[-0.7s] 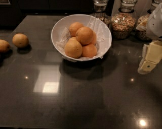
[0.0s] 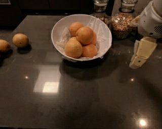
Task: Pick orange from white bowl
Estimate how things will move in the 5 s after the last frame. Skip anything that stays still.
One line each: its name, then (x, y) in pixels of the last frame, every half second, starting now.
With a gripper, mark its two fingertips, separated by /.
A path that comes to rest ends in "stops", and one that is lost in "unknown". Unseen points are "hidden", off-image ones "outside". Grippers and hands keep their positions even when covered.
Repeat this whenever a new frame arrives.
robot gripper: (132, 67)/(130, 25) (123, 61)/(120, 21) (113, 55)/(111, 17) (104, 53)/(103, 15) (98, 50)/(97, 15) (93, 47)/(93, 16) (89, 44)/(88, 17) (88, 45)/(87, 19) (86, 46)/(86, 22) (85, 46)/(85, 25) (85, 45)/(85, 26)

